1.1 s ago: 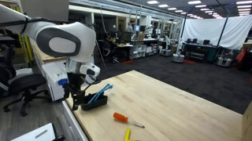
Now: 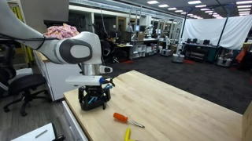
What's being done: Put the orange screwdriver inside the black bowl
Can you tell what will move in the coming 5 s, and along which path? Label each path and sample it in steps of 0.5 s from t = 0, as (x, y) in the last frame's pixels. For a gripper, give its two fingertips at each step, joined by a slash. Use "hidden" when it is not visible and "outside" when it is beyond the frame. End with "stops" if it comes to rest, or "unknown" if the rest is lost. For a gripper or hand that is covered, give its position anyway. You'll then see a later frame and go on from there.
orange screwdriver: (127, 120) (127, 120) (127, 120) (127, 120) (127, 120) (128, 120) (128, 120) (127, 122) (116, 114) (102, 99) (96, 93)
gripper: (103, 108)/(87, 107) (119, 110)/(102, 115) (122, 107)/(109, 116) (122, 109)/(113, 119) (123, 112)/(120, 118) (123, 111)/(119, 121) (121, 117)/(118, 123) (120, 118)/(118, 121) (113, 108)/(108, 110) (104, 94)/(98, 95) (101, 89)/(96, 89)

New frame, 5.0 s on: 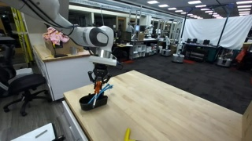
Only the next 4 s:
orange screwdriver: (96, 93) (95, 93) (90, 90) (96, 87) (100, 89) (99, 91) (95, 90) (93, 91) (93, 92)
gripper: (101, 89)/(96, 89) (100, 89)/(95, 89) (96, 87)/(92, 85) (105, 83)/(103, 81) (108, 86)/(106, 84) (106, 87)/(103, 86) (100, 86)/(97, 84) (99, 87)/(94, 85) (102, 86)/(93, 82)

